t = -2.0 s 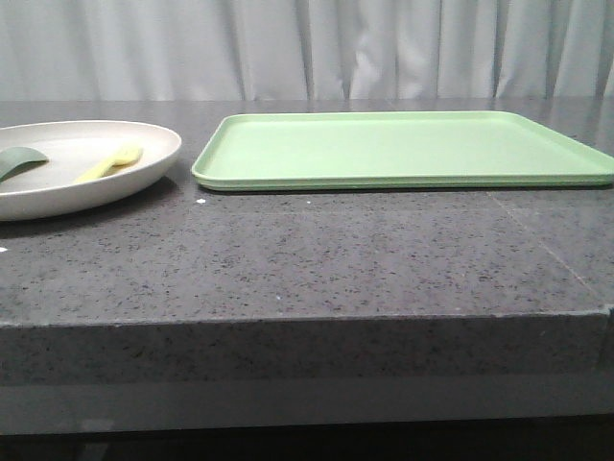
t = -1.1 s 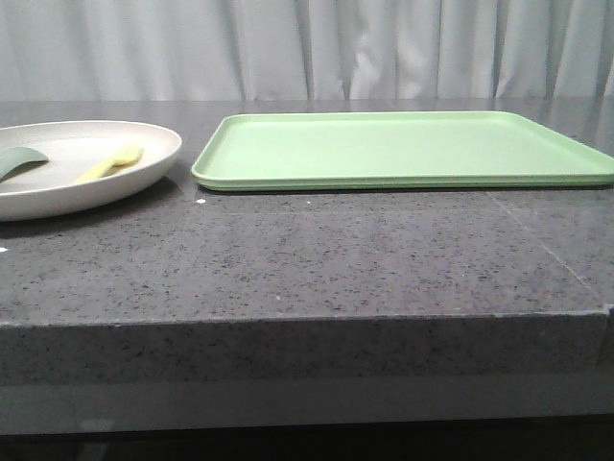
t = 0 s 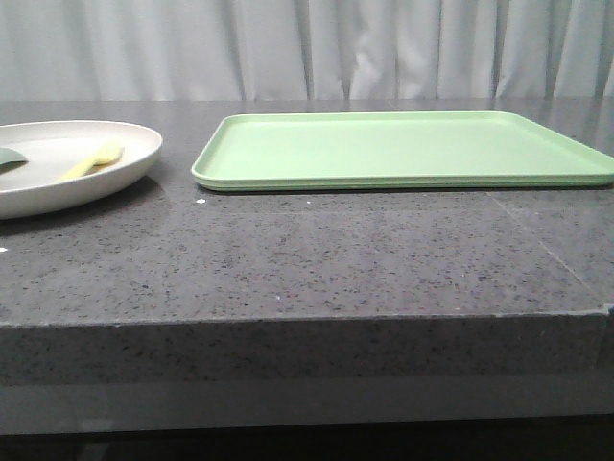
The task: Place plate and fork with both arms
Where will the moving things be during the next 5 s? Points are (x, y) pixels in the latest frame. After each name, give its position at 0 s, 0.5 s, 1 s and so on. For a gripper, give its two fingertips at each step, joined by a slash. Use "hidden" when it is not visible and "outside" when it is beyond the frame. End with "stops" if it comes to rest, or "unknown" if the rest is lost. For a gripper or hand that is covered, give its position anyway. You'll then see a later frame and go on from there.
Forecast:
cream round plate: (52, 168) (54, 165) (83, 131) (112, 97) (146, 64) (336, 80) (383, 115) (383, 131) (392, 135) (399, 138) (399, 138)
yellow plastic fork: (92, 162) (95, 161) (131, 131) (168, 101) (209, 72) (384, 85) (424, 122) (422, 137) (431, 139) (438, 141) (438, 141)
grey-green spoon: (4, 159) (4, 156) (37, 122) (70, 88) (108, 56) (292, 74) (335, 109) (336, 125) (343, 131) (350, 136) (350, 136)
robot's left gripper: outside outside outside outside (12, 28)/(13, 27) (213, 55)/(215, 53) (264, 86)/(266, 85) (266, 108)/(267, 107) (279, 110)/(281, 108) (271, 116)/(288, 98) (208, 70)/(224, 55)

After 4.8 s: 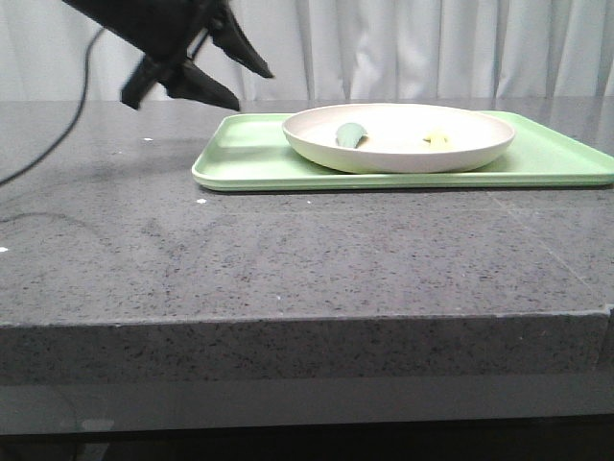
robot's left gripper: (237, 101)/(259, 76) (182, 26)/(182, 25) outside outside outside stops
robot's right gripper: outside outside outside outside outside outside (529, 7)/(595, 22) (429, 97)/(480, 106) (422, 142)/(470, 148) (431, 143)/(461, 147) (434, 143)/(458, 146)

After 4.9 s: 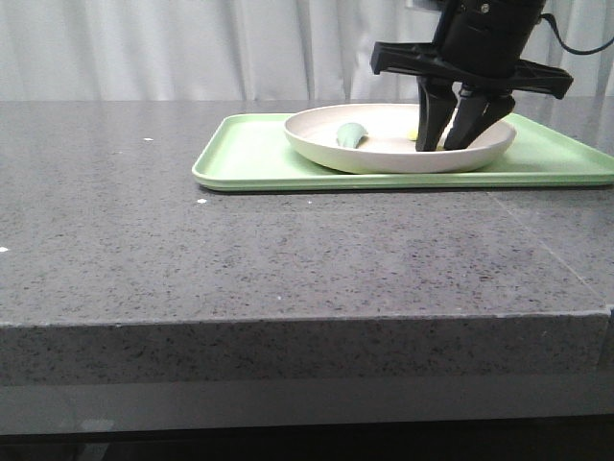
yellow plastic fork: (430, 140) (429, 138) (428, 136) (468, 112) (531, 80) (530, 124) (526, 136) (529, 137) (537, 140) (544, 142) (542, 149)
robot's right gripper: (434, 143)/(458, 146) (436, 143)/(457, 146) (441, 145)/(452, 146) (447, 124)/(458, 125) (545, 85)/(557, 86) (541, 132)/(551, 133) (537, 141)/(548, 142) (541, 143)/(551, 144) (541, 143)/(551, 144) (559, 146)/(570, 147) (556, 146)/(573, 147)

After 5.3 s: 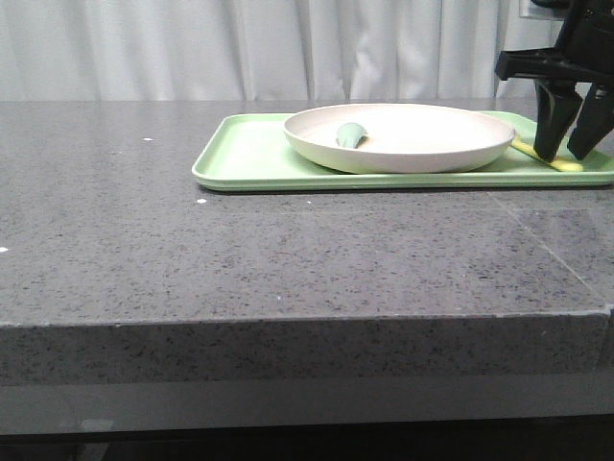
robot's right gripper: (549, 145)/(580, 148) (566, 91)/(595, 93) (602, 34)/(602, 34) outside outside outside stops

